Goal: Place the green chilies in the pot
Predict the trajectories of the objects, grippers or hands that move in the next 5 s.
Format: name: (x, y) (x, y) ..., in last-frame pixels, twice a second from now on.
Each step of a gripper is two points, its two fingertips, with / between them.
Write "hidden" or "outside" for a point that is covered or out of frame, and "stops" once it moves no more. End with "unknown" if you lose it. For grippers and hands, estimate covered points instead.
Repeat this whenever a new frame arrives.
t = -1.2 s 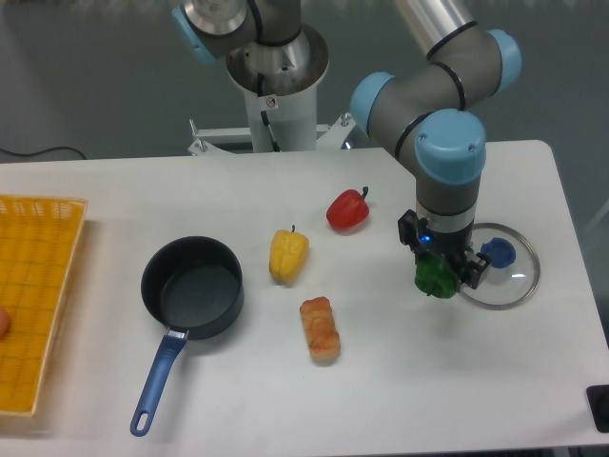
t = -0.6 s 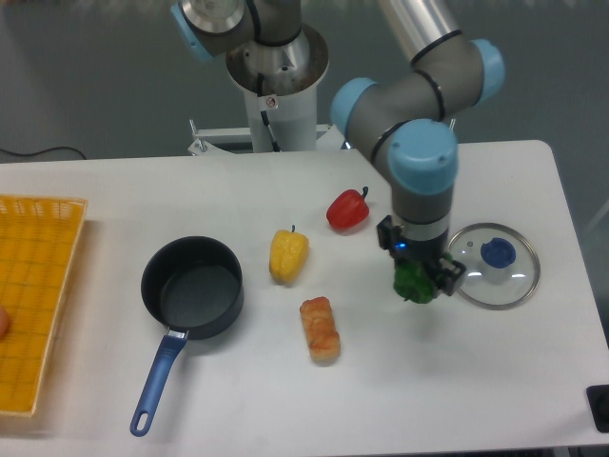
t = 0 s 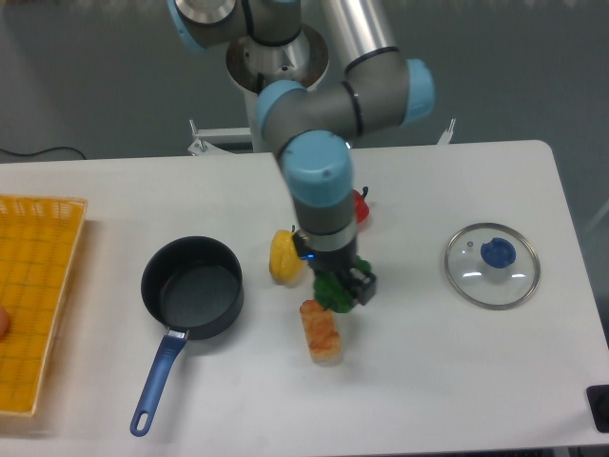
green pepper: (338, 288) (287, 277) (249, 271) (213, 265) (200, 271) (200, 282) (203, 295) (209, 300) stops
gripper: (356, 302)/(325, 279) (303, 293)/(274, 270) (252, 285)/(223, 262) (222, 279)/(194, 258) (214, 286)/(186, 266) (211, 296)/(183, 276) (211, 301)/(180, 278) (211, 302)/(175, 276) (220, 301)/(184, 275) (257, 304)/(217, 279) (302, 310)/(265, 279)

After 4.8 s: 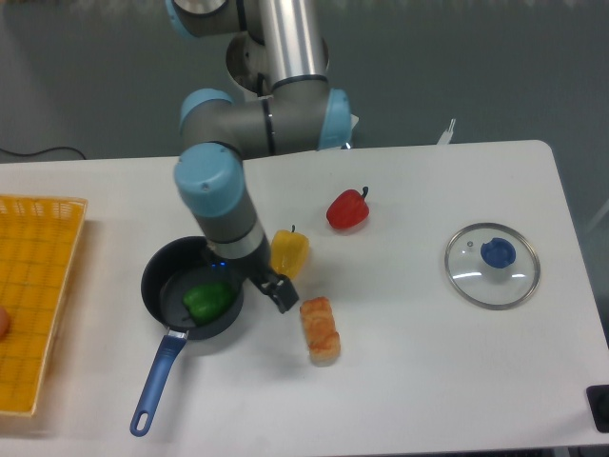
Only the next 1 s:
gripper: (287, 309)/(248, 281) (333, 313)/(300, 277) (379, 300)/(344, 262)

